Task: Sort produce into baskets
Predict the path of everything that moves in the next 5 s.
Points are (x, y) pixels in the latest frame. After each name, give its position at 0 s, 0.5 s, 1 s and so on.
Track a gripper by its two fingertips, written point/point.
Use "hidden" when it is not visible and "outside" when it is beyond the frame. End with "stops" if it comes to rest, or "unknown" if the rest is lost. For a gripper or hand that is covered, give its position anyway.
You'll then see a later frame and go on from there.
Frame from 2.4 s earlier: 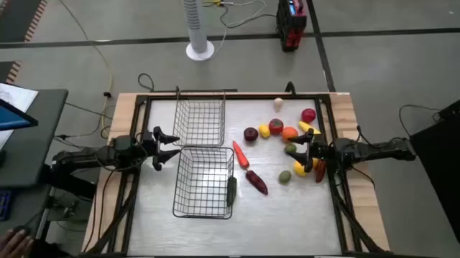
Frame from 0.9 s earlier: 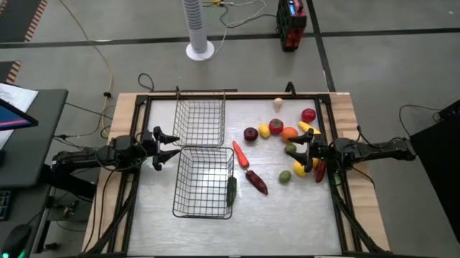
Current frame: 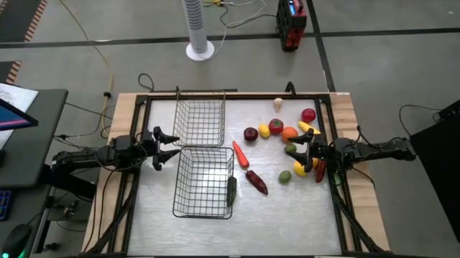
robot's left gripper: (180, 140)/(180, 151) (180, 140)/(180, 151) (179, 139)/(179, 148) (177, 132)/(179, 140) (169, 131)/(166, 143) (183, 125)/(184, 136) (220, 126)/(222, 139) (242, 125)/(244, 138) (250, 122)/(252, 134) (253, 123)/(256, 134) (253, 123)/(256, 139)
robot's right gripper: (286, 151)/(288, 139) (286, 151)/(288, 139) (286, 151)/(288, 139) (286, 149)/(289, 134) (288, 141)/(290, 132) (292, 128)/(295, 122) (282, 143)/(285, 135) (290, 133)/(292, 121) (291, 129)/(294, 116) stops

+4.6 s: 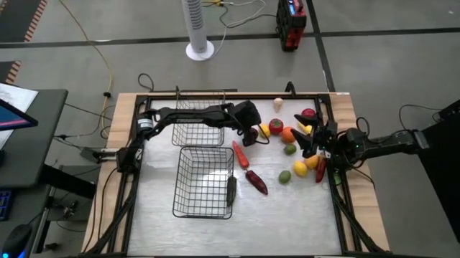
dark purple plum: (251, 134) (251, 134) hidden hidden (219, 118) (205, 125) hidden hidden hidden hidden hidden
robot's left gripper: (254, 121)/(257, 133) (253, 123)/(256, 138) (249, 125)/(251, 139) (251, 113)/(252, 126) (218, 106)/(222, 118) (204, 104)/(212, 119) (214, 113)/(220, 130) (215, 123)/(218, 140) stops
robot's right gripper: (291, 129)/(295, 115) (291, 129)/(295, 115) (291, 129)/(295, 115) (291, 129)/(295, 115) (291, 127)/(295, 113) (292, 126)/(296, 113) (272, 142)/(276, 130) (250, 169)/(255, 158) (240, 162)/(247, 153) stops

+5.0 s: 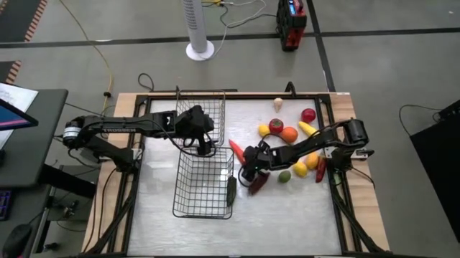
orange carrot: (239, 153) (245, 138) (248, 132) (244, 137) (241, 143) (240, 141) (224, 133) (211, 141) (206, 160) (201, 180) (201, 184)
robot's left gripper: (214, 123)/(218, 140) (218, 124)/(220, 143) (228, 121)/(228, 140) (231, 127)/(228, 145) (233, 131)/(231, 141) (231, 134)/(231, 138) (214, 126)/(214, 130) (200, 130)/(200, 134) (204, 164)/(202, 170) (206, 159)/(203, 171) (214, 162)/(211, 173)
robot's right gripper: (241, 163)/(247, 154) (250, 154)/(254, 147) (250, 142)/(253, 134) (246, 150)/(248, 142) (246, 151)/(248, 142) (244, 152)/(247, 140) (252, 151)/(255, 138) (254, 152)/(258, 138) (254, 151)/(258, 138) (254, 160)/(257, 147) (237, 179)/(239, 167)

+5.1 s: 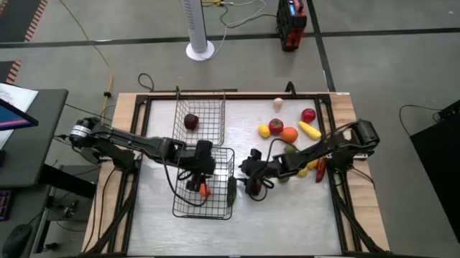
dark green cucumber: (231, 191) (231, 191) (233, 189) (237, 185) (244, 179) (241, 174) (232, 175) (225, 175) (218, 175) stops
robot's left gripper: (215, 164)/(212, 175) (220, 163)/(218, 175) (210, 150)/(210, 163) (206, 145)/(207, 158) (205, 144)/(206, 157) (208, 147)/(209, 159) (207, 141)/(208, 154) (208, 127)/(212, 141) (205, 129)/(208, 141) (191, 129)/(193, 142) (193, 132)/(195, 145)
robot's right gripper: (236, 179)/(238, 167) (231, 175)/(234, 164) (230, 175)/(231, 169) (232, 171)/(232, 171) (239, 160)/(239, 160) (245, 147)/(245, 147) (220, 156)/(221, 154) (214, 159)/(216, 147) (237, 160)/(243, 148) (253, 184)/(258, 173) (282, 190)/(286, 179)

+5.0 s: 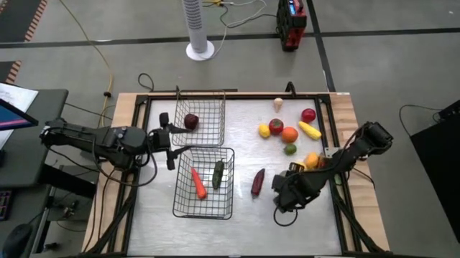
dull green oval fruit: hidden hidden hidden hidden hidden hidden (224, 129) hidden hidden (213, 145) (213, 145)
robot's left gripper: (193, 132)/(195, 145) (193, 132)/(195, 145) (193, 133)/(194, 146) (190, 133)/(192, 146) (184, 132)/(186, 145) (180, 131)/(181, 145) (179, 132)/(180, 145) (177, 130)/(178, 144) (177, 131)/(178, 144) (177, 128)/(180, 140) (177, 128)/(180, 141)
robot's right gripper: (282, 190)/(286, 179) (285, 188)/(285, 172) (286, 184)/(283, 170) (285, 183)/(282, 171) (288, 182)/(286, 174) (254, 161)/(255, 151) (208, 132)/(209, 122) (204, 133)/(207, 121) (245, 130)/(250, 119) (259, 133)/(265, 123) (261, 136)/(267, 128)

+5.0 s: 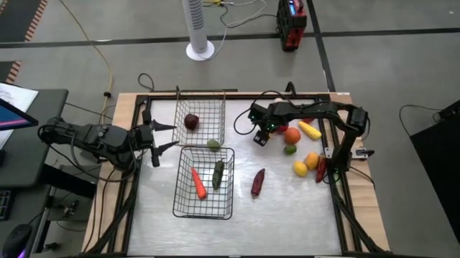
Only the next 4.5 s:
small yellow lemon: hidden hidden (210, 123) (207, 125) (204, 128) (203, 129) (203, 129) (203, 129) (203, 129) (196, 129)
red tomato with green stem: (281, 126) (279, 126) (280, 126) (280, 126) (280, 126) (280, 126) hidden hidden (211, 126) (209, 130)
robot's right gripper: (261, 136)/(267, 128) (252, 130)/(256, 122) (208, 128)/(212, 118) (219, 129)/(223, 115) (264, 126)/(271, 115) (276, 126)/(285, 114) (278, 131)/(286, 120) (244, 124)/(251, 113) (207, 132)/(212, 117) (229, 120)/(236, 106)

